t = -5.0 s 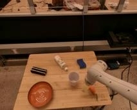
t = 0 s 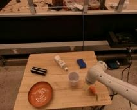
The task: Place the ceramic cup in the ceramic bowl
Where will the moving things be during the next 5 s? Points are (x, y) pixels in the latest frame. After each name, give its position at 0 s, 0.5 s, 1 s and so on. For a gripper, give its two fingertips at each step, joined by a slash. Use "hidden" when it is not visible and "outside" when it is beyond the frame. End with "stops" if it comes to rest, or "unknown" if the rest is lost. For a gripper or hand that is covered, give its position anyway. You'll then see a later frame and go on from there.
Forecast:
robot's right gripper: (89, 77)/(85, 90) (88, 77)/(85, 90) (88, 76)/(84, 90) (88, 76)/(84, 90) (88, 76)/(85, 90) (87, 76)/(84, 90) (87, 76)/(84, 90) (87, 75)/(85, 89) (85, 71)/(87, 88) (84, 71)/(90, 87) (84, 71)/(90, 87)

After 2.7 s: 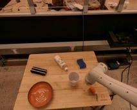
translucent cup: (74, 79) (74, 79) (74, 79) (74, 79) (74, 79) (74, 79) (74, 79) (74, 79) (74, 79) (73, 77) (72, 75)
robot's right gripper: (87, 76)/(84, 90) (87, 76)/(84, 90) (87, 73)/(85, 88) (84, 71)/(89, 87) (84, 71)/(90, 87) (84, 71)/(90, 87) (84, 71)/(90, 87) (84, 71)/(90, 87) (81, 71)/(84, 86) (74, 65)/(73, 79) (80, 64)/(77, 76)

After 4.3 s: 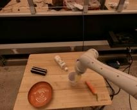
translucent cup: (74, 79) (72, 75) (72, 75) (72, 75) (74, 75) (76, 75) (75, 76) (73, 76) (67, 76) (61, 76) (55, 78)
robot's right gripper: (75, 67)/(76, 82) (77, 64)/(75, 77) (85, 63)/(79, 74) (83, 63)/(75, 74) (83, 67)/(76, 74) (78, 73)/(77, 75) (78, 73)/(78, 74) (78, 73)/(78, 74) (74, 72)/(73, 73) (60, 72)/(60, 73) (49, 71)/(49, 72)

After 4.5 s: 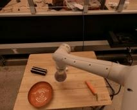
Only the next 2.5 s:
translucent cup: (61, 76) (55, 78) (49, 80) (49, 83) (49, 85) (49, 86)
robot's right gripper: (60, 72)/(60, 73) (49, 71)/(49, 72) (48, 74)/(48, 75) (47, 77)/(48, 78) (47, 79)/(47, 80) (46, 80)/(47, 81)

